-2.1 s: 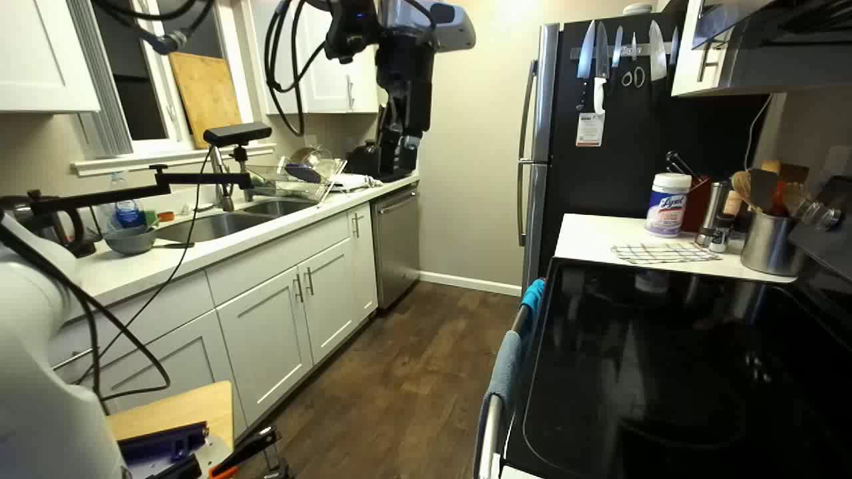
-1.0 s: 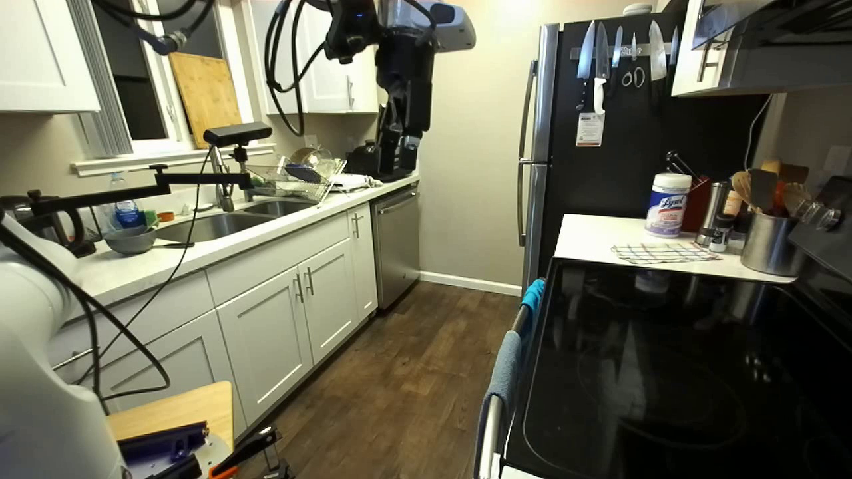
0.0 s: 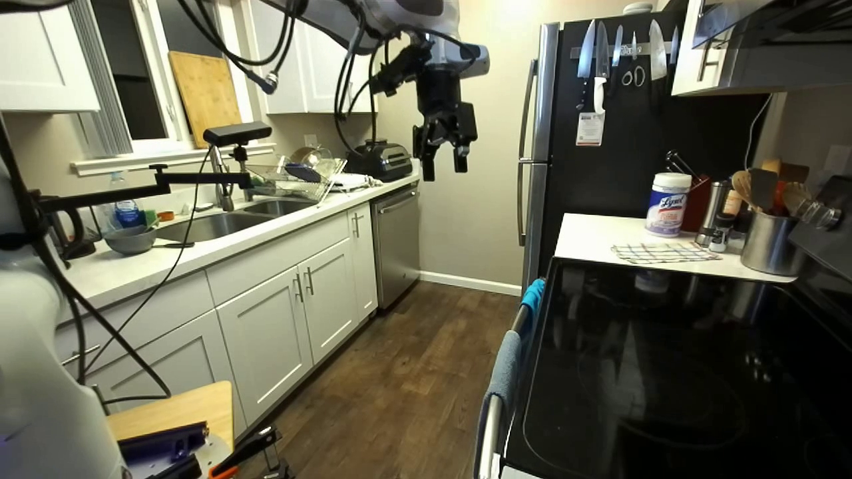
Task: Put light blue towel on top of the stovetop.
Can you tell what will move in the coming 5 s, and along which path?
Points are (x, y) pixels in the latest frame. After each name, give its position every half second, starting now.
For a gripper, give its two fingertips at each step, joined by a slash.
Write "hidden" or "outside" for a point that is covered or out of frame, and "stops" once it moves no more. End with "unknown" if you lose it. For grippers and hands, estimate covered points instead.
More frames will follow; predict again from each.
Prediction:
gripper: (460, 173)/(431, 181) (466, 202)/(435, 205) (466, 236)/(434, 236) (473, 266)/(441, 265) (492, 282)/(461, 280) (494, 281)/(463, 280) (497, 284)/(466, 282) (499, 308)/(468, 307) (500, 327)/(469, 329) (506, 332)/(474, 336) (506, 334)/(474, 337)

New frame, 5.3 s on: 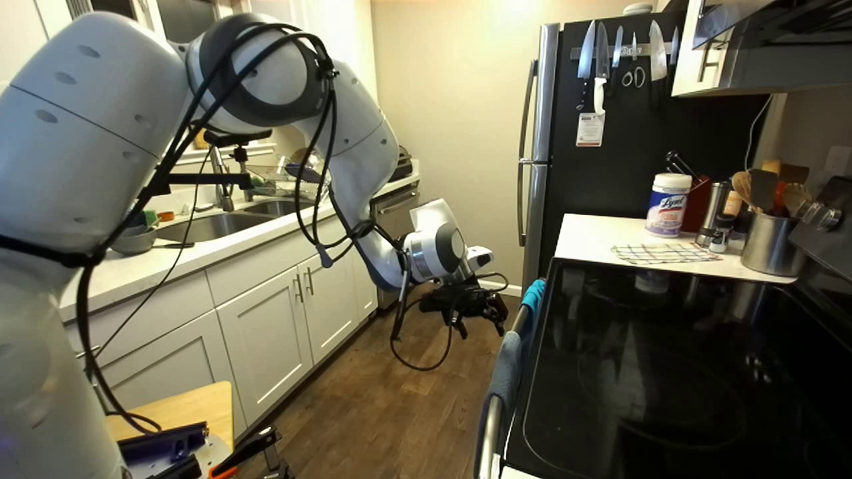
gripper: (500, 334)/(467, 337) (503, 351)/(467, 352) (509, 359)/(473, 360) (512, 361)/(475, 361) (511, 360)/(475, 361) (509, 363)/(479, 363) (511, 368)/(497, 368) (509, 366)/(496, 366) (486, 347)/(473, 347) (492, 339)/(465, 339) (508, 342)/(473, 338)

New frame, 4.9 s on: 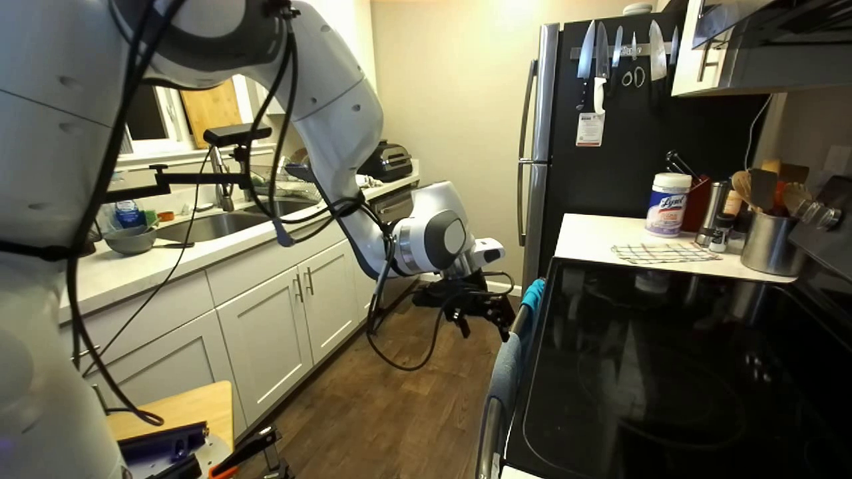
gripper: (504, 340)/(468, 336) (515, 345)/(480, 341) (519, 346)/(481, 346) (518, 360)/(479, 361) (512, 370)/(483, 371) (510, 373)/(496, 374) (510, 371)/(496, 372) (501, 343)/(489, 345) (504, 336)/(478, 339) (501, 343)/(464, 343) (507, 354)/(469, 353)

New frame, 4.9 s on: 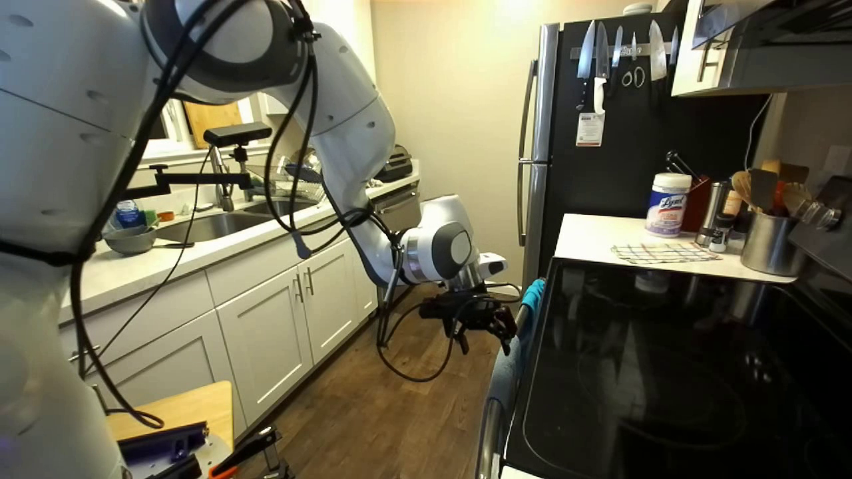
gripper: (506, 353)/(468, 352) (508, 360)/(476, 360) (501, 363)/(487, 363) (498, 362)/(493, 362) (513, 365)/(489, 365) (513, 366)/(492, 366) (501, 363)/(500, 363) (502, 362)/(501, 362) (513, 360)/(496, 359) (517, 360)/(482, 360) (512, 370)/(487, 369)

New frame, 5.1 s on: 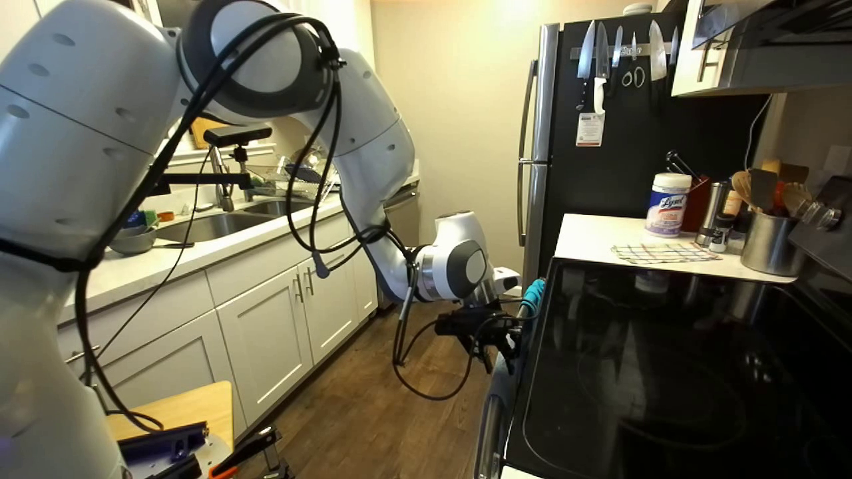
gripper: (511, 372)/(490, 371) (509, 372)/(496, 372) (508, 369)/(494, 369) (509, 364)/(489, 365) (498, 364)/(498, 364) (503, 360)/(492, 360) (507, 357)/(491, 356) (502, 357)/(501, 357) (507, 359)/(489, 357) (510, 364)/(495, 363) (505, 357)/(501, 357)

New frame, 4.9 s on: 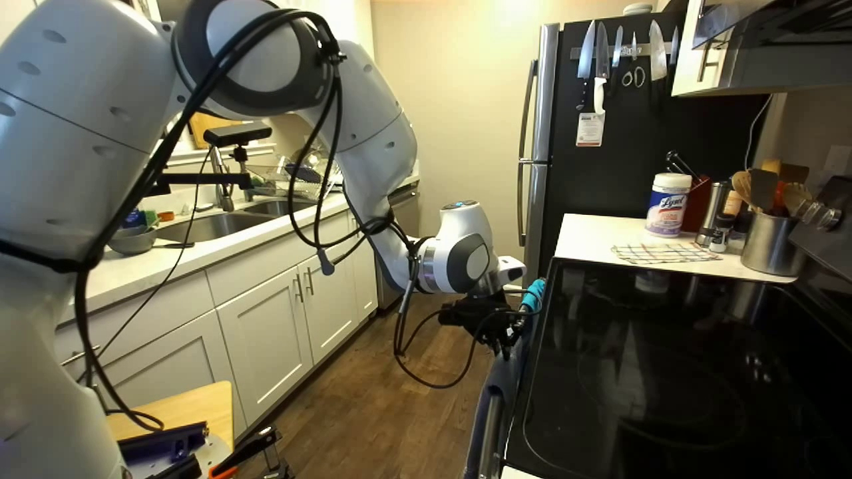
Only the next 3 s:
light blue towel: (494, 395) (492, 399) (489, 408) (493, 402) (515, 382) (556, 357) (584, 350)
gripper: (507, 359)/(500, 358) (503, 360)/(501, 360) (516, 359)/(514, 359) (523, 344)/(521, 343) (561, 327)/(558, 327) (622, 305)/(619, 304) (668, 301)/(664, 301)

